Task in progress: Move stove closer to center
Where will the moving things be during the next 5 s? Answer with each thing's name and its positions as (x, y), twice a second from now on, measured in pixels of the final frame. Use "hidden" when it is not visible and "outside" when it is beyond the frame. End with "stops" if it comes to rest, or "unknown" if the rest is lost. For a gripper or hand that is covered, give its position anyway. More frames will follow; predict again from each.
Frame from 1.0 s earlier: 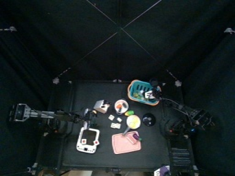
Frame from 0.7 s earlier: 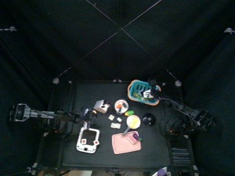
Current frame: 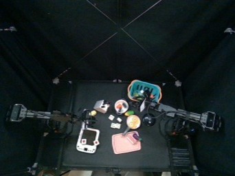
robot's left gripper: (95, 123) (93, 125) (89, 129) (82, 133) (77, 134) (77, 134) (79, 134) stops
robot's right gripper: (134, 101) (128, 110) (121, 120) (115, 129) (109, 135) (107, 136) (105, 137) (104, 137) stops

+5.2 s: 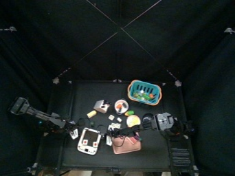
white toy stove with black top: (90, 141) (90, 141) (91, 141) (91, 141) (91, 141) (91, 141) (92, 141) (93, 141) (94, 140) (96, 138) (97, 137)
white tile with red dot: (85, 142) (86, 142) (86, 142) (87, 142) (87, 142) (87, 142) (88, 142) (89, 142) (91, 141) (92, 140) (93, 139)
white tile with red dot: (95, 144) (96, 144) (97, 143) (97, 143) (97, 143) (97, 143) (98, 143) (100, 142) (101, 140) (103, 137) (104, 137)
robot's left gripper: (80, 134) (81, 134) (81, 134) (83, 134) (80, 133) (79, 136) (81, 138) (83, 139) (84, 139) (86, 138) (86, 138)
robot's right gripper: (102, 137) (102, 137) (103, 134) (104, 132) (105, 133) (105, 135) (104, 135) (105, 133) (105, 132) (105, 129) (105, 129)

